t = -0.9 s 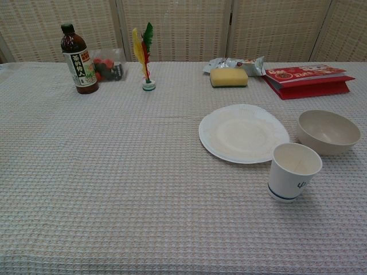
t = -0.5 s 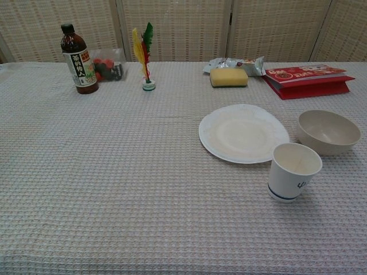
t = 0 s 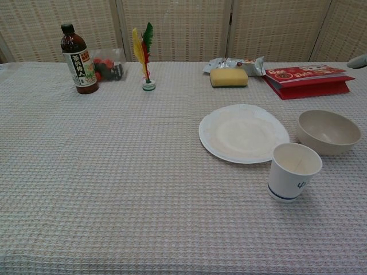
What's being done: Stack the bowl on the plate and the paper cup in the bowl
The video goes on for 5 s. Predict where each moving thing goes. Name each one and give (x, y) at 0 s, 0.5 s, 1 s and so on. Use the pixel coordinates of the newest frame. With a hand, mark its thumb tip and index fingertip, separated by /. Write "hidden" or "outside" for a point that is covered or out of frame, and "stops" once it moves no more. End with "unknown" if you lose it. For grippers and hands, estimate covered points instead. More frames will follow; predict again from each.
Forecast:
beige bowl: (328, 132) (328, 132) (328, 132) (328, 132) (327, 132) (314, 114) (277, 109) (252, 118) (245, 122) stops
five-fingered robot hand: (366, 119)/(348, 65) (358, 135)/(317, 80) (346, 148)/(310, 95) (336, 156)/(304, 105) (330, 154)/(301, 104) (315, 132)/(290, 81) (276, 127)/(257, 77) (251, 135)/(232, 87) (253, 133)/(230, 84) (287, 129)/(245, 72) (317, 156)/(255, 93)

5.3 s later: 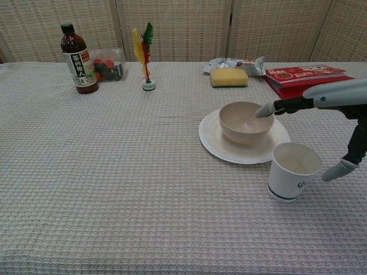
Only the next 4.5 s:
white paper cup: (293, 171) (293, 171) (292, 171) (288, 148) (268, 105) (256, 100) (252, 109) (250, 116) (247, 116) (247, 116)
five-fingered robot hand: (323, 179)/(256, 116) (313, 192)/(262, 152) (305, 185)/(269, 153) (298, 156)/(272, 128) (275, 113)/(257, 83) (260, 107)/(248, 80) (254, 116)/(243, 91) (260, 120)/(242, 86) (301, 108)/(274, 53) (366, 97)/(336, 36)

